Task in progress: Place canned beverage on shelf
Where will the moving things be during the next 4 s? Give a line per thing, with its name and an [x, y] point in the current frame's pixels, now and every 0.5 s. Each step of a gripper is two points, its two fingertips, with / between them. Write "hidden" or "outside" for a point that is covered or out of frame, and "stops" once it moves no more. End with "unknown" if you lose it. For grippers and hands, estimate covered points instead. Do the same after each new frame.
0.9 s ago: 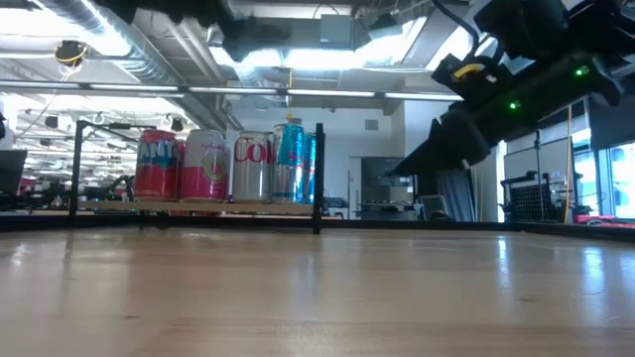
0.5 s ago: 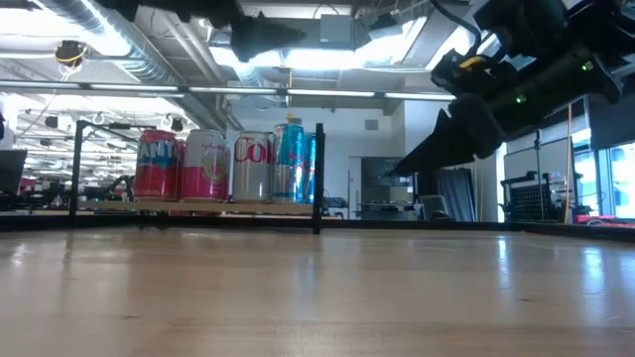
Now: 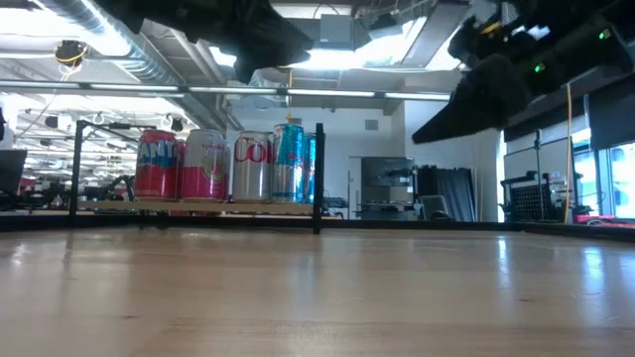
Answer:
robot's left gripper: [312, 61]/[314, 47] [266, 59]/[265, 58] [191, 111]/[191, 111] [177, 98]/[177, 98] [162, 89]/[162, 89] stops
robot's right gripper: [413, 140]/[413, 142] [466, 125]/[465, 126] [497, 108]/[494, 110] [505, 119]/[503, 120] [520, 91]/[518, 93] stops

